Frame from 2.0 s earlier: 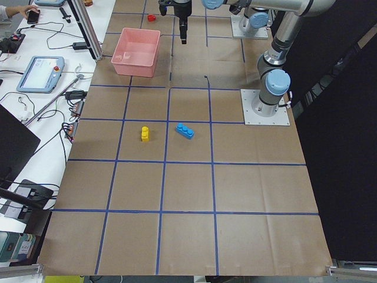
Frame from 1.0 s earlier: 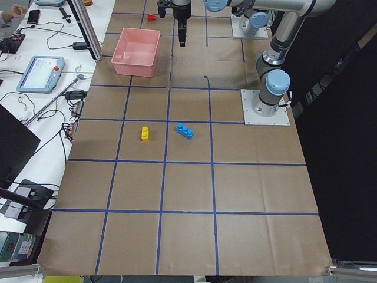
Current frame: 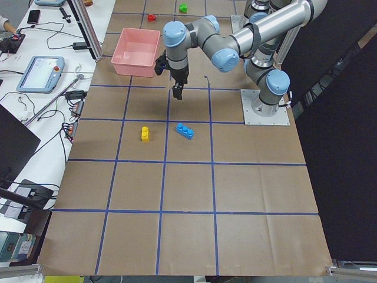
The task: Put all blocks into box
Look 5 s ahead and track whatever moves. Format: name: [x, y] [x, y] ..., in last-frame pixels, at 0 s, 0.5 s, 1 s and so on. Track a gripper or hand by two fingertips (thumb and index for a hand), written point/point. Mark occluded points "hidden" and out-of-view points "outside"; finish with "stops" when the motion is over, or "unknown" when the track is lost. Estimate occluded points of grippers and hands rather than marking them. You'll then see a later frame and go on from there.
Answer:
blue block: [185, 131] [185, 131] [185, 131] [185, 131] [185, 131] [180, 126] [165, 108] [149, 90] [140, 69] [135, 53] [138, 56]
human hand: [16, 33]/[19, 32] [15, 33]/[18, 32] [21, 26]/[27, 24] [29, 14]/[41, 12] outside outside outside outside outside [9, 36]/[14, 34] [10, 37]/[16, 35]
robot's left gripper: [180, 99]/[185, 84] [179, 120]/[187, 106] [182, 127]/[190, 114] [181, 132]/[189, 119] [179, 137]/[187, 124] [183, 134]/[187, 128] [176, 127]/[180, 122] [147, 92]/[152, 89] [131, 64]/[137, 63] [131, 52]/[136, 51] [136, 59]/[141, 57]

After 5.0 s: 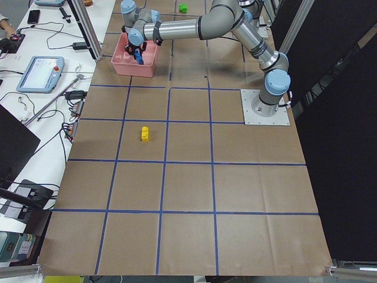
yellow block: [145, 134] [145, 134] [145, 134] [145, 134] [145, 134] [145, 134] [145, 134] [145, 134] [144, 127] [142, 114] [141, 87]
green block: [183, 8] [183, 8] [183, 8] [183, 8] [183, 8] hidden hidden [148, 0] [147, 12] [144, 32] [145, 44]
robot's left gripper: [136, 59]/[141, 57] [132, 57]/[144, 52] [132, 64]/[145, 57] [135, 89]/[150, 81] [139, 112]/[155, 106] [138, 122]/[155, 119] [138, 130]/[155, 128] [140, 134]/[156, 132] [143, 133]/[149, 132] [140, 115]/[146, 115] [137, 87]/[143, 85]
robot's right gripper: [179, 1]/outside [180, 9]/[181, 2] [181, 11]/[181, 5] [183, 12]/[183, 6] [184, 12]/[184, 7] [180, 8]/[180, 3] outside outside [144, 18]/[144, 12] [143, 39]/[144, 33] [143, 38]/[144, 29]

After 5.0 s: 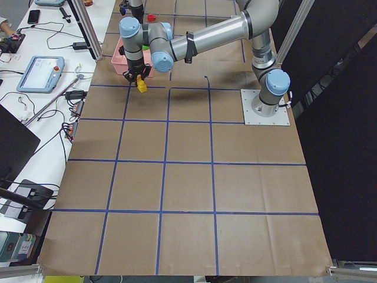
yellow block: [141, 84] [140, 69] [138, 54] [140, 48] [145, 49] [149, 49] stops
robot's left gripper: [137, 85]/[143, 83] [138, 65]/[141, 62] [133, 52]/[136, 49] [135, 52]/[139, 49] [133, 52]/[140, 47] stops
robot's right gripper: [142, 37]/[144, 29] [139, 19]/[140, 11] [143, 8]/[142, 1] [151, 14]/[148, 8] [156, 21]/[153, 15] stops

